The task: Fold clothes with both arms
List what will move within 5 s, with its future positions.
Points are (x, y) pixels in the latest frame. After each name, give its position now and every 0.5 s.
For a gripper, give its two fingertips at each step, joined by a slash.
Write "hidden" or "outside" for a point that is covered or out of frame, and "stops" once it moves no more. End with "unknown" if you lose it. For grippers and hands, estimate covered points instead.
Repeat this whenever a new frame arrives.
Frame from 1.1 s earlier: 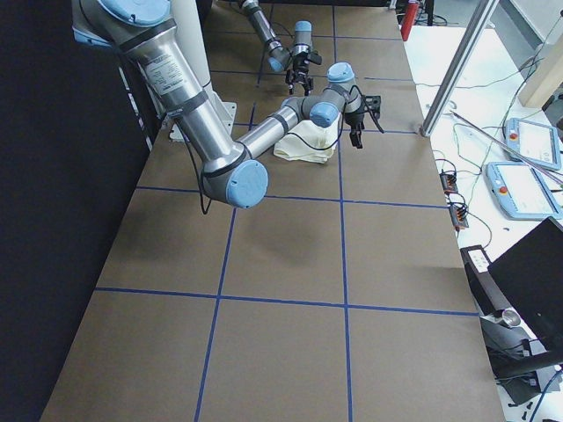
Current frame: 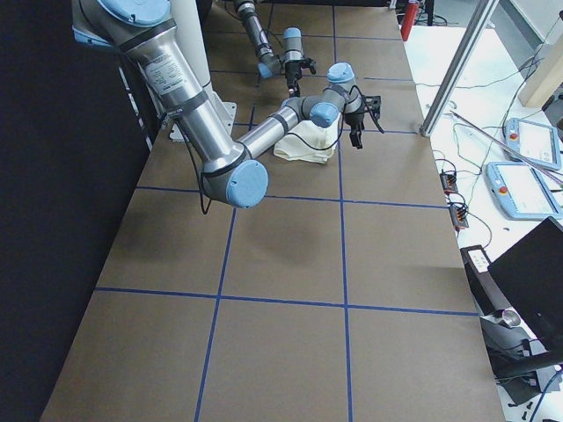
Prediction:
robot's left gripper: (297, 107)/(292, 101) (295, 109)/(291, 103) (292, 112)/(288, 108) (293, 110)/(289, 104) (308, 95)/(306, 92) (328, 56)/(326, 59) (344, 12)/(338, 22) outside/(335, 3) outside outside outside
robot's right gripper: (362, 130)/(360, 148) (362, 130)/(360, 148) (362, 131)/(360, 148) (362, 130)/(360, 148) (368, 132)/(368, 150) (374, 155)/(379, 175) (362, 212)/(372, 237) (319, 259)/(323, 290) (305, 269)/(306, 301) stops

